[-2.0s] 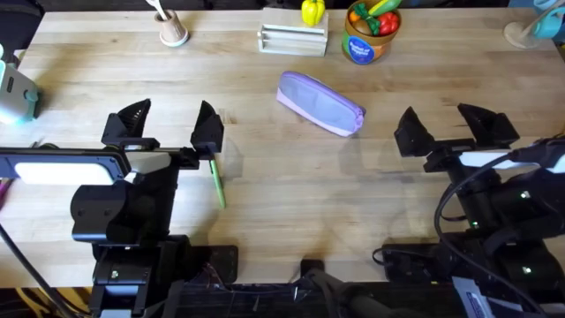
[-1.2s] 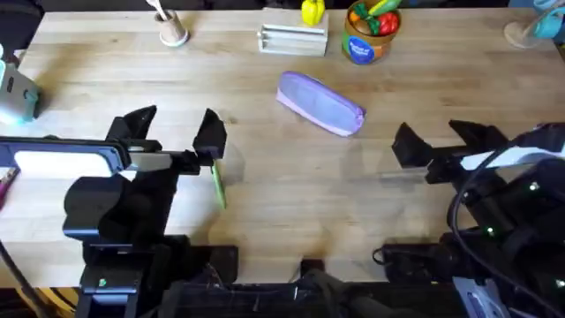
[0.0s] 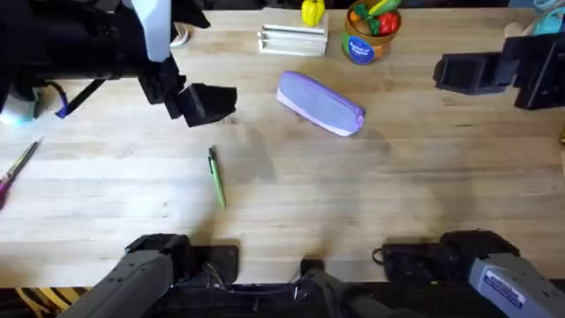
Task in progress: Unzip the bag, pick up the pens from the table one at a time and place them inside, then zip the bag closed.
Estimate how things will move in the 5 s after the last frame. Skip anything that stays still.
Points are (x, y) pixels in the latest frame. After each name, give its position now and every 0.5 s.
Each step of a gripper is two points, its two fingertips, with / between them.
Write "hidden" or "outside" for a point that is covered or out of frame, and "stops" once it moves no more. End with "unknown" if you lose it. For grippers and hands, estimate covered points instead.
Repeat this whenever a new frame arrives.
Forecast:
robot's left gripper: (212, 26)/(238, 85) (245, 28)/(258, 81) (290, 45)/(293, 88) (296, 61)/(298, 96) (297, 66)/(299, 100) (297, 76)/(298, 92) (297, 84)/(297, 84) stops
robot's right gripper: (441, 68)/(499, 64) (438, 64)/(494, 61) (422, 71)/(473, 69) (421, 67)/(472, 66) (421, 67)/(472, 66) (421, 68)/(472, 66) (413, 66)/(460, 70) (362, 114)/(400, 115) (335, 120)/(371, 122) (339, 120)/(362, 121) (351, 119)/(360, 119)

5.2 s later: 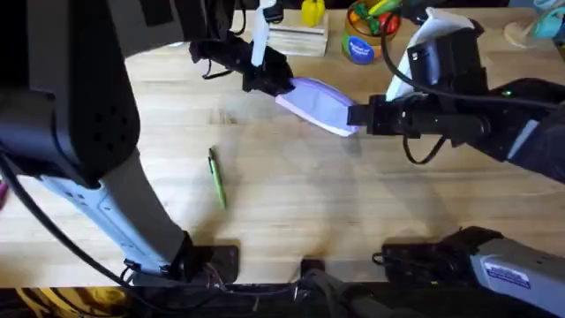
robot's left gripper: (297, 84)/(297, 84) (297, 84)/(297, 84) (297, 84)/(297, 84) (297, 84)/(297, 84) (297, 84)/(297, 84) (294, 83)/(294, 83) (295, 83)/(295, 84) (296, 74)/(297, 94) (286, 73)/(289, 105) (239, 52)/(246, 91) (238, 53)/(245, 92)
robot's right gripper: (353, 119)/(359, 119) (357, 119)/(357, 119) (356, 114)/(356, 114) (351, 104)/(351, 104) (339, 87)/(339, 87) (281, 64)/(281, 64) (292, 60)/(328, 51) (328, 40)/(368, 24) (348, 52)/(357, 47) (335, 91)/(335, 90) (314, 104)/(315, 104)

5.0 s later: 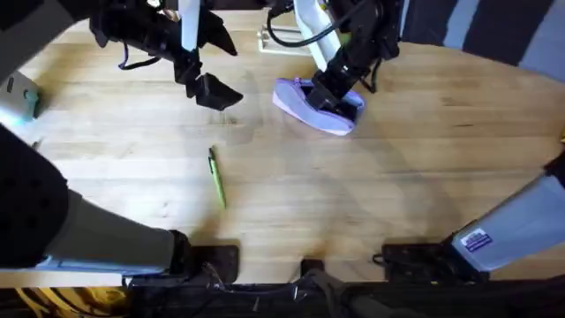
green pen: (217, 178) (217, 178) (217, 178) (217, 178) (217, 178) (217, 178) (217, 178) (217, 178) (218, 178) (222, 170) (265, 85)
robot's left gripper: (238, 53)/(245, 92) (238, 53)/(245, 92) (234, 63)/(241, 100) (201, 56)/(221, 97) (171, 78)/(215, 86) (188, 147)/(232, 138) (200, 183)/(240, 169) (204, 190)/(242, 175) (208, 191)/(231, 177) (223, 180)/(224, 180) (264, 97)/(264, 97)
robot's right gripper: (314, 104)/(315, 104) (301, 116)/(324, 91) (308, 103)/(333, 75) (321, 48)/(360, 14) outside outside outside outside outside outside (432, 11)/(486, 22)

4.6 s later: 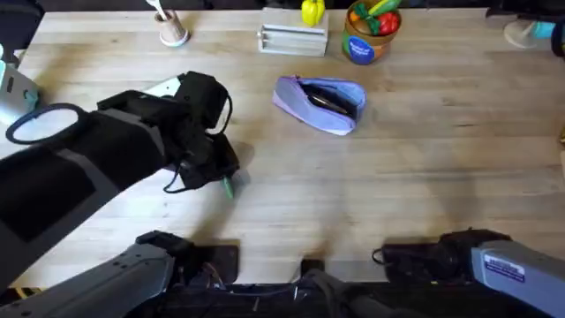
green pen: (222, 168) (275, 64) (299, 76) (322, 88) (335, 95) hidden hidden hidden (325, 107) stops
robot's left gripper: (224, 176)/(224, 176) (277, 78)/(277, 78) (333, 61)/(333, 61) (343, 83)/(343, 83) (325, 94)/(325, 94) (317, 100)/(317, 100) (322, 86)/(315, 104) (316, 57)/(315, 100) (288, 12)/(303, 63) (258, 33)/(278, 76) (249, 55)/(267, 88)
robot's right gripper: outside/(493, 6) (431, 13)/(485, 24) (438, 11)/(493, 22) (437, 14)/(492, 25) (438, 13)/(492, 26) (438, 13)/(492, 26) (437, 13)/(492, 26) (437, 13)/(492, 26) (436, 19)/(490, 32) (399, 30)/(442, 45) (320, 21)/(357, 32)

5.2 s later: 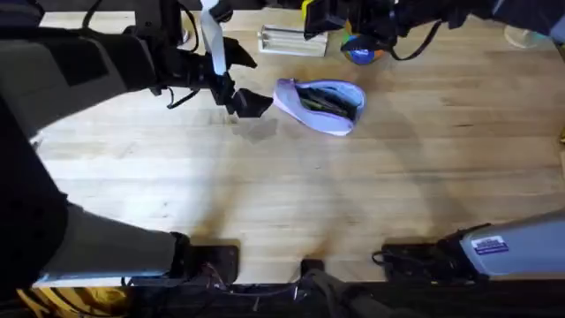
robot's left gripper: (258, 65)/(274, 96) (260, 68)/(275, 98) (258, 72)/(273, 102) (258, 72)/(273, 102) (258, 72)/(273, 102) (258, 72)/(273, 102) (259, 72)/(274, 101) (278, 74)/(290, 107) (286, 83)/(296, 113) (292, 97)/(292, 97) (292, 98)/(292, 98)
robot's right gripper: (309, 32)/(343, 44) (280, 65)/(312, 73) (267, 72)/(296, 81) (275, 74)/(289, 79) (282, 79)/(287, 81) (286, 80)/(286, 80) (288, 71)/(288, 71) (288, 72)/(288, 72) (288, 72)/(288, 72) (289, 73)/(289, 73) (307, 77)/(307, 77)

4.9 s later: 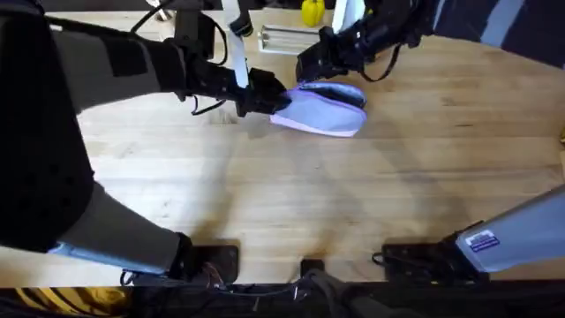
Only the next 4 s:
robot's left gripper: (292, 98)/(292, 98) (293, 98)/(293, 98) (294, 98)/(294, 98) (295, 98)/(295, 99) (295, 99)/(295, 99) (295, 99)/(295, 99) (295, 99)/(295, 99) (288, 83)/(298, 114) (263, 66)/(280, 101)
robot's right gripper: (300, 77)/(300, 77) (336, 77)/(336, 77) (371, 77)/(371, 77) (383, 94)/(383, 95) (380, 104)/(380, 104) (388, 66)/(416, 88) (397, 42)/(432, 62) (392, 45)/(429, 59) (402, 41)/(445, 44)

